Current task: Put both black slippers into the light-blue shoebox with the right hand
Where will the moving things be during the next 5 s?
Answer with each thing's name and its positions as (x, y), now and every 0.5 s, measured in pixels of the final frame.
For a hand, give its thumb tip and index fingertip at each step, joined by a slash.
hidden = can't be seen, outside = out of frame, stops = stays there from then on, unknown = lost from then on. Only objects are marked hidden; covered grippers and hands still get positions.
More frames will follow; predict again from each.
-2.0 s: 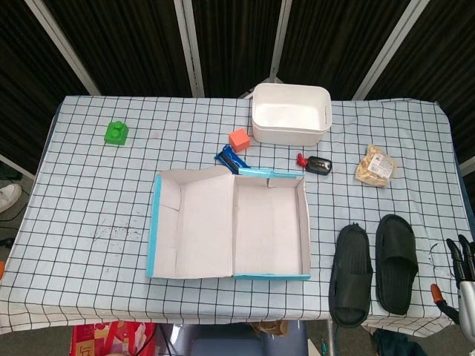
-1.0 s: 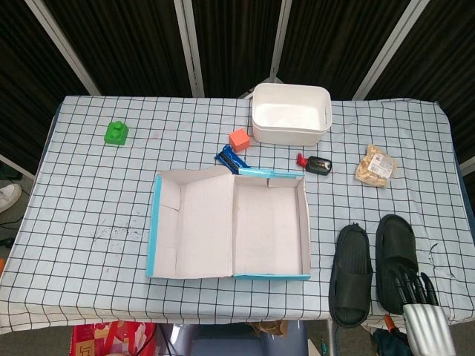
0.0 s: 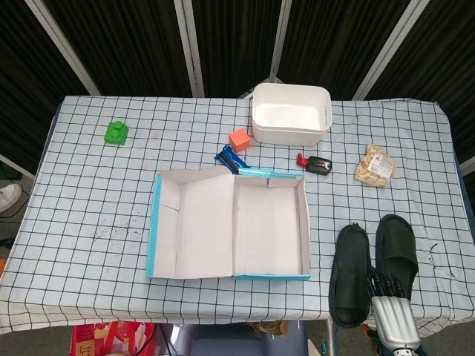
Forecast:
black slipper: (351, 275) (351, 275) (351, 275) (351, 275) (351, 275) (351, 275) (347, 274) (350, 270) (355, 257) (334, 247) (297, 242)
right robot hand: (364, 326)/(367, 273) (348, 316)/(346, 265) (346, 312)/(343, 263) (348, 309)/(347, 261) (347, 309)/(347, 261) (348, 307)/(349, 266) (346, 307)/(347, 268) (351, 304)/(351, 265) (357, 294)/(360, 251) (339, 282)/(343, 234) (306, 268)/(310, 224)

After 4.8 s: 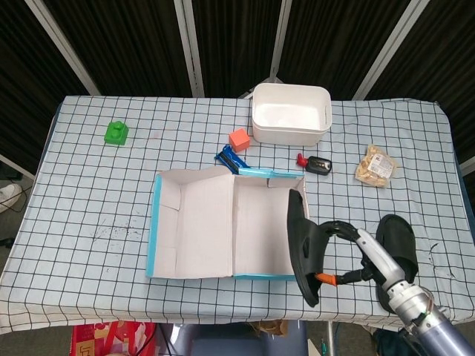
black slipper: (306, 247) (283, 234) (264, 223) (261, 221) (257, 223) (258, 222) (261, 224) (263, 225) (263, 226) (259, 229) (258, 229)
right robot hand: (316, 276)/(320, 228) (291, 256)/(296, 216) (269, 239)/(277, 206) (263, 237)/(271, 205) (259, 238)/(267, 207) (259, 241)/(267, 210) (261, 247)/(270, 217) (262, 254)/(272, 223) (263, 259)/(271, 227) (260, 260)/(268, 228) (260, 259)/(266, 222)

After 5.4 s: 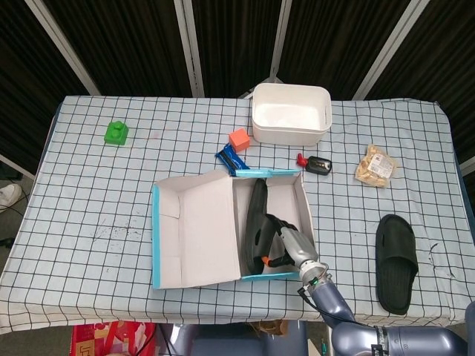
right robot hand: (263, 258)/(266, 216) (266, 264)/(270, 216) (273, 261)/(277, 208) (343, 252)/(352, 193) (398, 255)/(400, 198) (415, 254)/(414, 201) (420, 249)/(420, 202) (416, 257)/(415, 212) (410, 259)/(409, 216) (405, 260)/(403, 217) (401, 260)/(399, 219)

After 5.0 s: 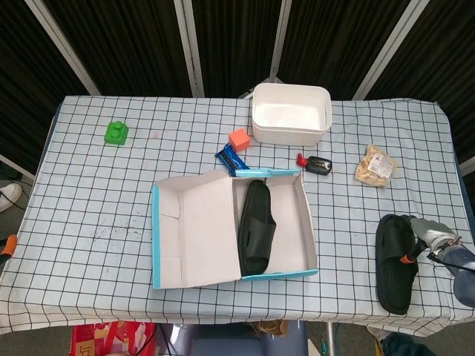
black slipper: (396, 264) (395, 266) (393, 266) (393, 265) (390, 263) (390, 257) (379, 239) (340, 229) (286, 239) (263, 236) (262, 231)
right robot hand: (401, 260)/(399, 219) (400, 261)/(396, 221) (398, 260)/(396, 222) (397, 259)/(396, 222) (396, 255)/(397, 220) (397, 251)/(400, 215) (390, 236)/(396, 200) (359, 230)/(360, 190) (308, 239)/(300, 196) (283, 235)/(277, 196) (280, 229)/(275, 194)
left robot hand: (13, 236)/(0, 194) (14, 236)/(1, 194) (14, 236)/(1, 194) (14, 235)/(1, 193) (15, 234)/(1, 193) (14, 234)/(1, 193) (10, 234)/(0, 194) (6, 235)/(0, 196) stops

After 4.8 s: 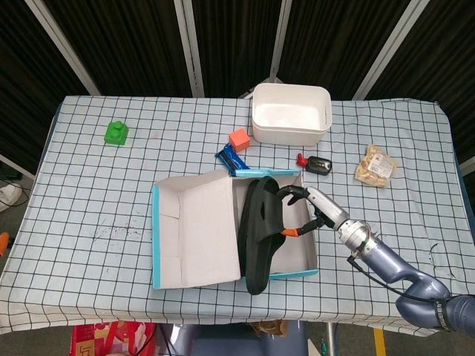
black slipper: (263, 234) (260, 228) (269, 220) (274, 217) (273, 218) (274, 219) (276, 221) (278, 223) (277, 227) stops
right robot hand: (282, 231)/(276, 196) (278, 225)/(272, 191) (286, 217)/(281, 182) (290, 213)/(285, 180) (289, 214)/(283, 181) (289, 214)/(282, 182) (291, 216)/(284, 185) (292, 219)/(285, 187) (290, 225)/(285, 193) (288, 229)/(284, 197) (286, 231)/(284, 197)

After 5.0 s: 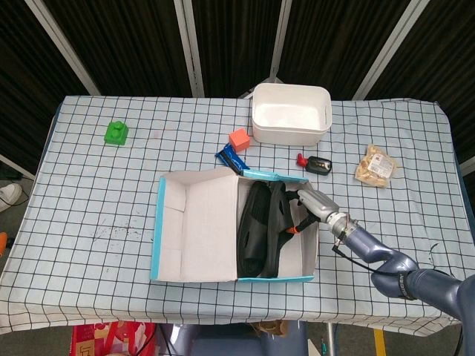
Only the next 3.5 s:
right robot hand: (286, 231)/(284, 197) (286, 232)/(284, 196) (289, 234)/(282, 191) (291, 235)/(280, 191) (289, 236)/(277, 191) (291, 237)/(278, 190) (297, 230)/(286, 188) (370, 252)/(367, 210)
left robot hand: (3, 233)/(0, 196) (4, 234)/(0, 196) (7, 234)/(0, 196) (7, 234)/(0, 196) (8, 234)/(0, 196) (6, 235)/(0, 196) (8, 236)/(0, 197) (10, 240)/(0, 200)

